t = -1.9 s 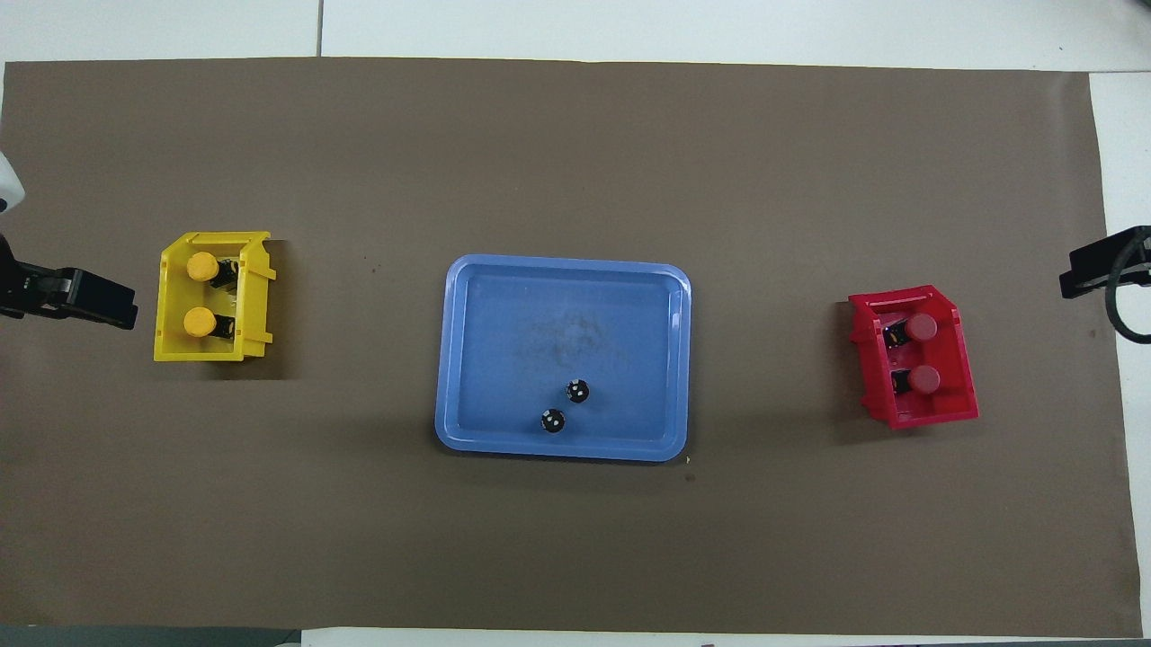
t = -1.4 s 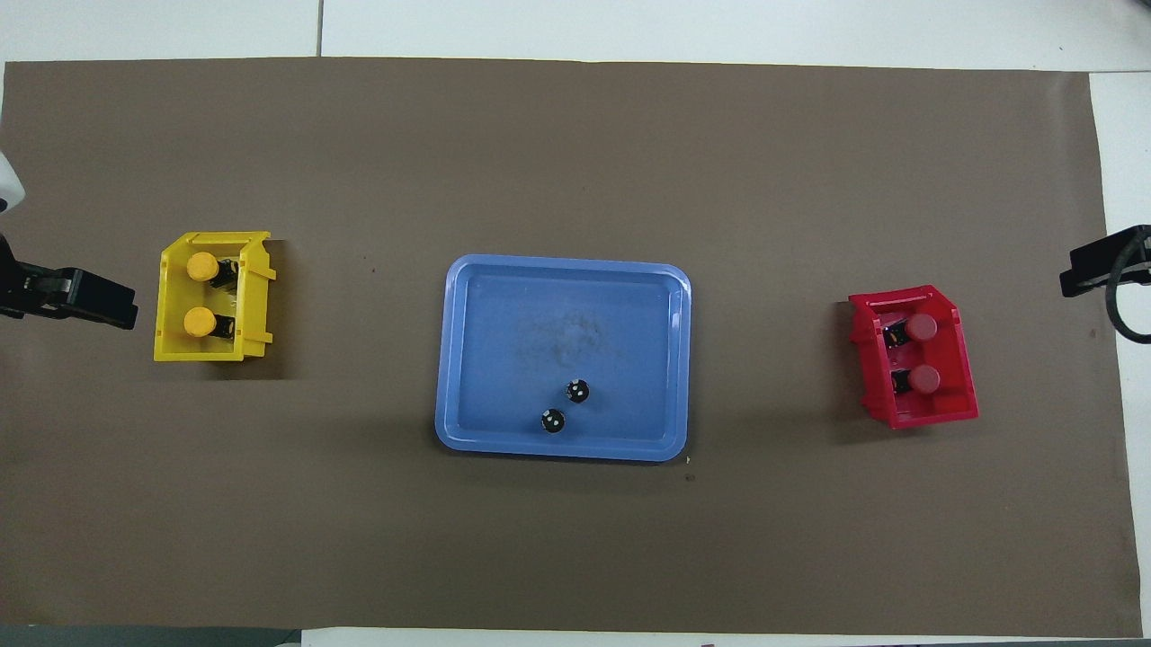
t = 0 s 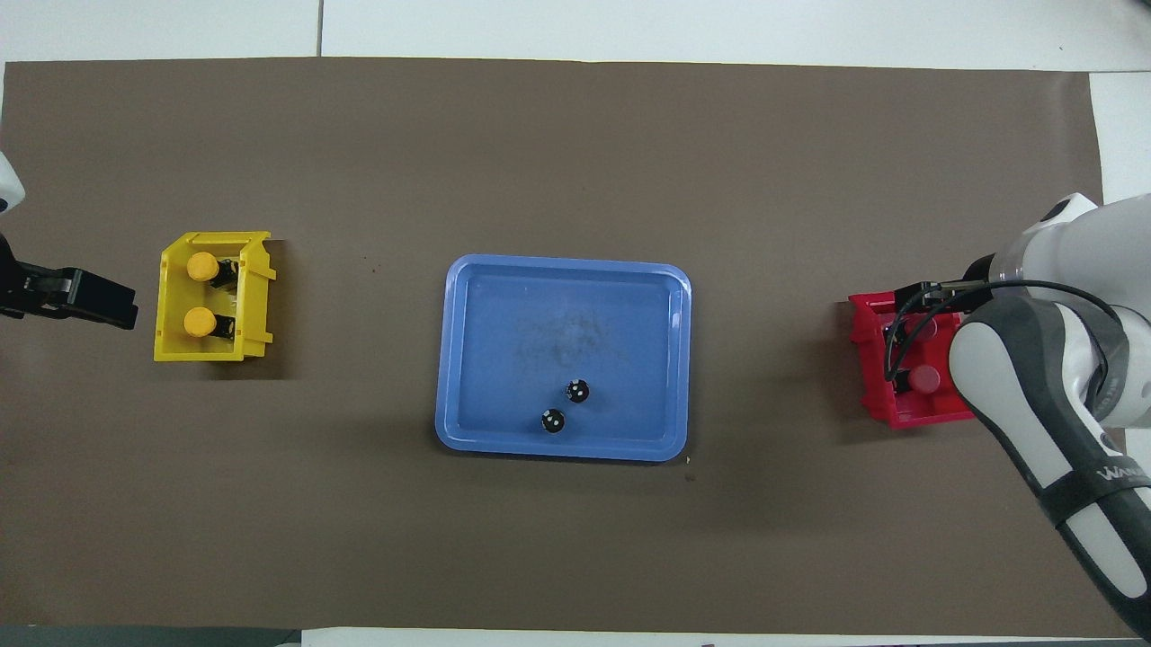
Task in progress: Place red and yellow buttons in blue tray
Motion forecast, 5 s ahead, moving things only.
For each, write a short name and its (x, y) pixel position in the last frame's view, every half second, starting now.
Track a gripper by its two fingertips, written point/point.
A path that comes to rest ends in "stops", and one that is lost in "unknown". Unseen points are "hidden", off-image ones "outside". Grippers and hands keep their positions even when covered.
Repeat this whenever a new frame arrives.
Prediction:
red button: (912, 329) (912, 329) (912, 329) (918, 317) (878, 264) hidden hidden hidden (575, 304) stops
yellow button: (210, 270) (210, 270) (210, 270) (210, 270) (210, 270) (210, 270) (210, 270) (210, 270) (210, 270) (186, 270) (370, 263)
robot's left gripper: (122, 316)/(17, 307) (126, 316)/(21, 307) (115, 315)/(9, 311) (114, 315)/(8, 311) (130, 293)/(36, 293) (190, 268)/(131, 270) (215, 255)/(162, 258) (222, 255)/(170, 258) (215, 262)/(185, 264) (181, 251)/(148, 255) (384, 241)/(351, 252)
robot's right gripper: (965, 303)/(902, 305) (952, 317)/(896, 318) (941, 325)/(895, 326) (932, 324)/(903, 325) (924, 246)/(889, 248) (666, 270)/(635, 265) (599, 295)/(570, 288) (594, 302)/(564, 294) (680, 257)/(618, 245) (917, 298)/(848, 298) (969, 350)/(911, 358)

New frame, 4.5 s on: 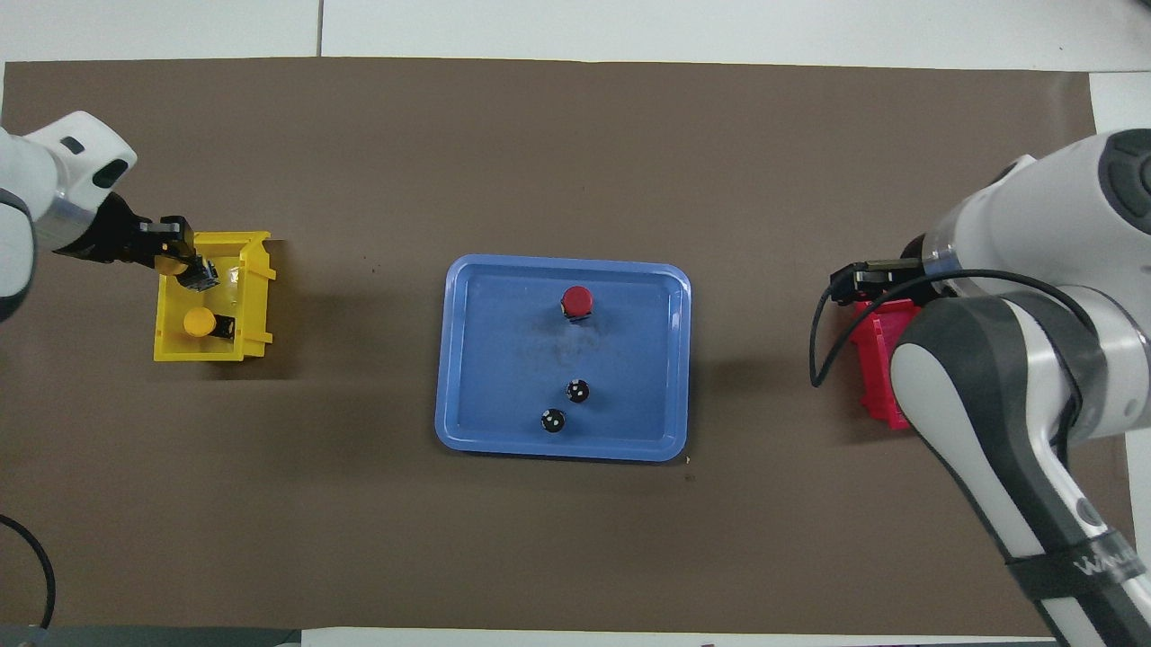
red button: hidden (917, 379) (917, 379) (917, 379) (917, 379) (919, 374) (818, 281) (668, 284) (651, 299) stops
yellow button: (185, 270) (373, 263) (496, 303) (517, 311) (530, 316) stops
robot's left gripper: (180, 250)/(147, 254) (388, 242)/(356, 253) (503, 285)/(474, 298) (537, 301)/(510, 313) (545, 291)/(495, 312) (416, 277)/(337, 295) (194, 270)/(107, 267) (143, 267)/(60, 261) (194, 294)/(136, 290) (213, 314)/(160, 311) (220, 321)/(170, 319)
robot's right gripper: (919, 299)/(850, 299) (969, 350)/(911, 358) (959, 360)/(913, 368) (950, 363)/(905, 372) (941, 372)/(902, 379) (943, 364)/(914, 370) (861, 274)/(826, 276) (679, 279)/(648, 277) (675, 294)/(646, 291) (677, 301)/(637, 298) (850, 245)/(772, 228)

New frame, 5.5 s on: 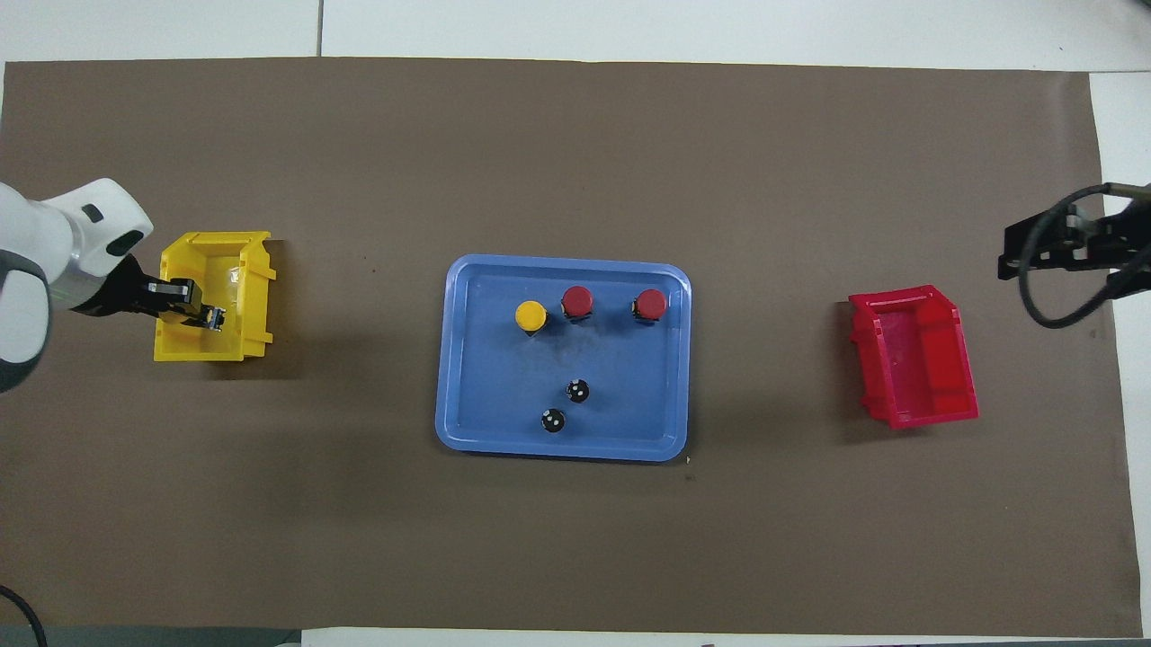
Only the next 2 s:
yellow button: (192, 313) (313, 289) (447, 298) (475, 310) (480, 314)
robot's left gripper: (194, 310)/(163, 310) (298, 262)/(262, 269) (476, 291)/(446, 300) (480, 300)/(453, 309) (489, 301)/(446, 314)
robot's right gripper: (1098, 283)/(997, 266) (1149, 286)/(1047, 273) (1133, 290)/(1033, 278) stops

